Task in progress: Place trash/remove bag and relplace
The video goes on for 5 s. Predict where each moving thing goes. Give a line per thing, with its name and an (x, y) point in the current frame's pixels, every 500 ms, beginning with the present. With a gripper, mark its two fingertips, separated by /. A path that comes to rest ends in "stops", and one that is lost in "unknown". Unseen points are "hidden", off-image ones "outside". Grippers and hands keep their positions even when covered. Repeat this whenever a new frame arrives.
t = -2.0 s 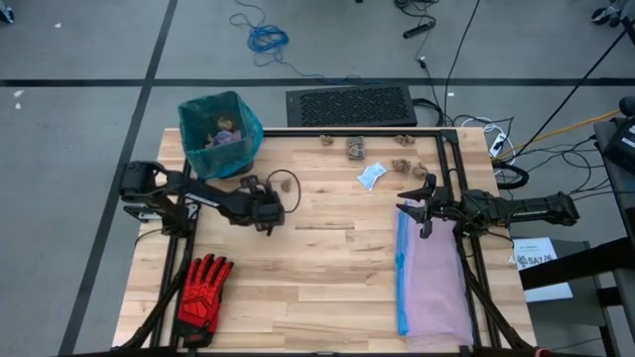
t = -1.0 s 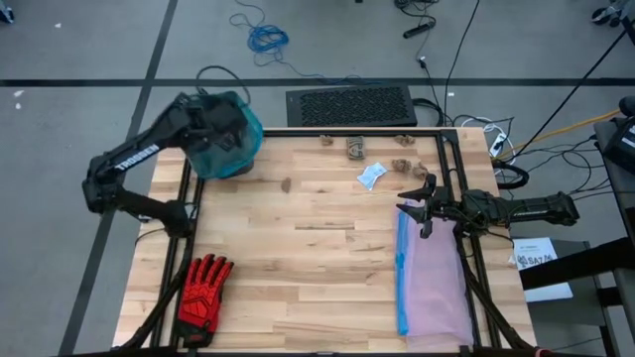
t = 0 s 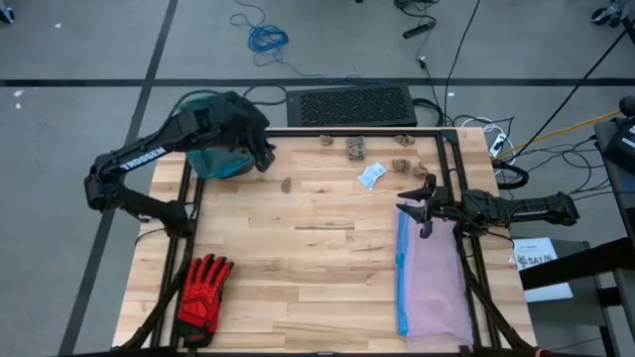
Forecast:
small bin with teal bag: (221, 136) (220, 136) (220, 136) (220, 136) (221, 137) (222, 137) (226, 140) (243, 153) (260, 166) (275, 177) (275, 177)
robot's left gripper: (267, 139)/(274, 148) (277, 168)/(284, 177) (282, 177)/(285, 185) (283, 165)/(283, 165) (224, 110)/(224, 110) (218, 110)/(221, 114) (203, 104)/(210, 110) (221, 126)/(221, 126) (266, 147)/(266, 147) (286, 160)/(286, 160) (265, 124)/(265, 124)
robot's right gripper: (396, 204)/(397, 196) (396, 204)/(397, 196) (396, 204)/(397, 196) (396, 204)/(397, 196) (397, 203)/(398, 194) (398, 200)/(399, 192) (398, 201)/(399, 192) (396, 203)/(397, 195) (396, 203)/(397, 195) (399, 199)/(400, 190) (399, 176)/(403, 168)

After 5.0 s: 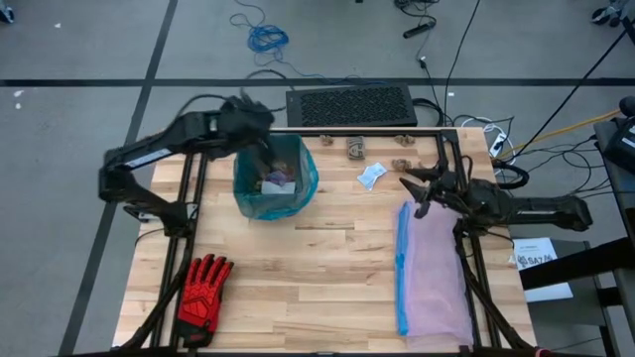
small bin with teal bag: (275, 177) (275, 177) (275, 177) (275, 177) (275, 177) (275, 177) (275, 176) (277, 176) (278, 176) (307, 185) (312, 191)
robot's left gripper: (265, 124)/(265, 124) (274, 139)/(274, 139) (263, 134)/(263, 134) (260, 133)/(260, 133) (259, 135)/(259, 135) (261, 132)/(261, 132) (263, 123)/(263, 123) stops
robot's right gripper: (399, 176)/(403, 168) (365, 161)/(369, 153) (336, 141)/(338, 134) (331, 142)/(333, 135) (327, 141)/(330, 135) (330, 140)/(330, 140) (321, 129)/(321, 129) (293, 163)/(293, 163) (304, 170)/(305, 155) (329, 157)/(331, 145) (356, 122)/(362, 111)

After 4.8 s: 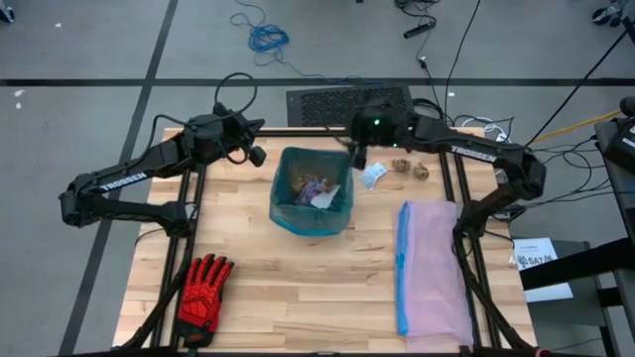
printed cardboard scrap: (355, 148) (355, 148) (352, 148) (349, 148) (350, 147) (349, 147) (345, 146) (343, 145) (341, 141) (347, 126) (353, 111)
robot's left gripper: (263, 121)/(263, 121) (263, 125)/(263, 125) (265, 127)/(265, 127) (264, 129)/(264, 129) (264, 131)/(264, 131) stops
robot's right gripper: (342, 137)/(347, 124) (365, 133)/(372, 127) (361, 142)/(369, 139) (354, 139)/(358, 138) (353, 144)/(357, 143) (352, 146)/(360, 144) (351, 145)/(359, 143) (343, 142)/(350, 141) (343, 139)/(343, 139) (350, 124)/(350, 124) (360, 116)/(360, 116)

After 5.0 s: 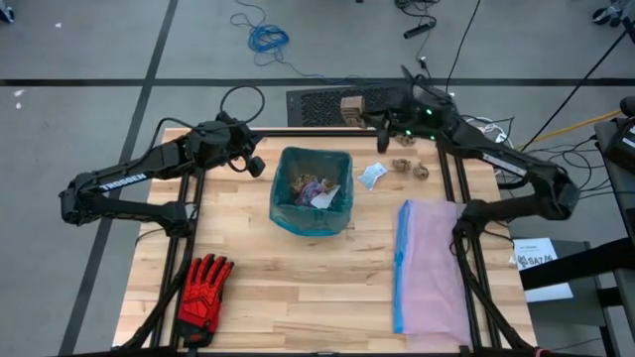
printed cardboard scrap: (353, 111) (336, 150) (318, 189) (315, 196) stops
crumpled brown paper: (401, 166) (401, 166) (401, 166) (401, 166) (401, 166) (398, 164) (385, 151) (353, 144) (327, 161) (324, 169) (321, 176)
robot's left gripper: (262, 135)/(262, 135) (263, 134)/(263, 134) (286, 137)/(286, 137) (288, 151)/(288, 151) (287, 156)/(287, 156) (286, 161)/(286, 161) (287, 165)/(287, 165) (289, 176)/(289, 176) (286, 170)/(286, 170) (277, 177)/(277, 177) (270, 174)/(270, 174)
robot's right gripper: (360, 116)/(360, 116) (335, 163)/(335, 162) (338, 164)/(340, 151) (392, 166)/(400, 154) (402, 169)/(410, 158) (404, 171)/(405, 169) (394, 148)/(394, 148) (350, 154)/(350, 154) (326, 165)/(329, 152) (357, 159)/(363, 142) (387, 138)/(396, 125)

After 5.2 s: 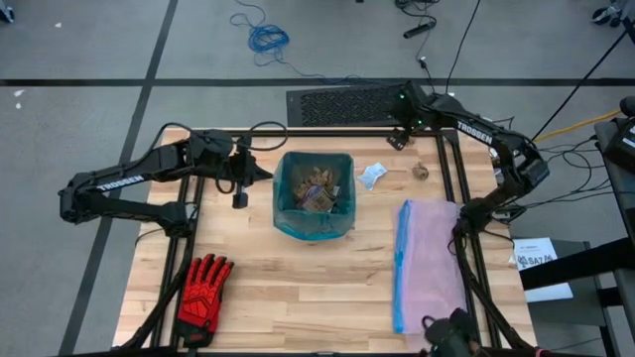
crumpled brown paper: (404, 140) hidden hidden (393, 134) (362, 147) (330, 160) (327, 168) (324, 177) stops
robot's right gripper: (397, 135)/(407, 124) (404, 143)/(415, 134) (405, 144)/(406, 142) (397, 132)/(397, 132) (368, 142)/(368, 142) (326, 160)/(328, 154) (337, 155)/(343, 135) (397, 159)/(408, 144) (418, 172)/(429, 161) (418, 173)/(425, 167) (414, 166)/(415, 165)

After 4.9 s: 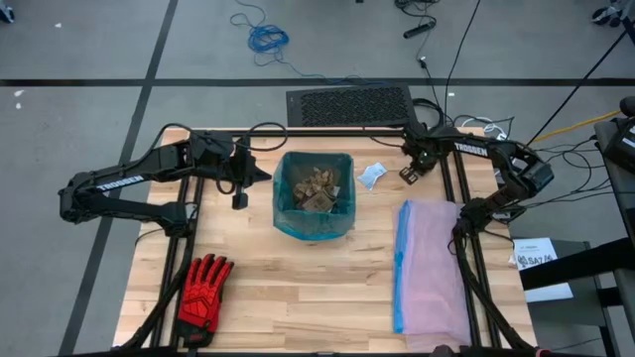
crumpled brown paper: hidden hidden (356, 149) (320, 180) (315, 185) (315, 185) (312, 186) stops
light blue wrapper: (371, 176) (371, 176) (371, 176) (371, 176) (371, 176) (371, 176) (372, 176) (372, 175) (369, 171) (372, 152) (357, 154)
robot's left gripper: (269, 178)/(269, 178) (269, 178)/(269, 178) (269, 178)/(269, 178) (269, 178)/(269, 178) (269, 178)/(269, 178) (269, 178)/(269, 178) (269, 178)/(269, 178) (269, 178)/(269, 178) (269, 178)/(269, 178) (270, 174)/(270, 174) (279, 160)/(279, 160)
robot's right gripper: (419, 170)/(419, 170) (398, 136)/(398, 136) (356, 155)/(356, 155) (326, 179)/(327, 170) (363, 174)/(363, 159) (380, 178)/(382, 165) (383, 181)/(384, 169) (379, 177)/(380, 165) (373, 168)/(373, 167) (378, 148)/(378, 148) (371, 143)/(371, 143)

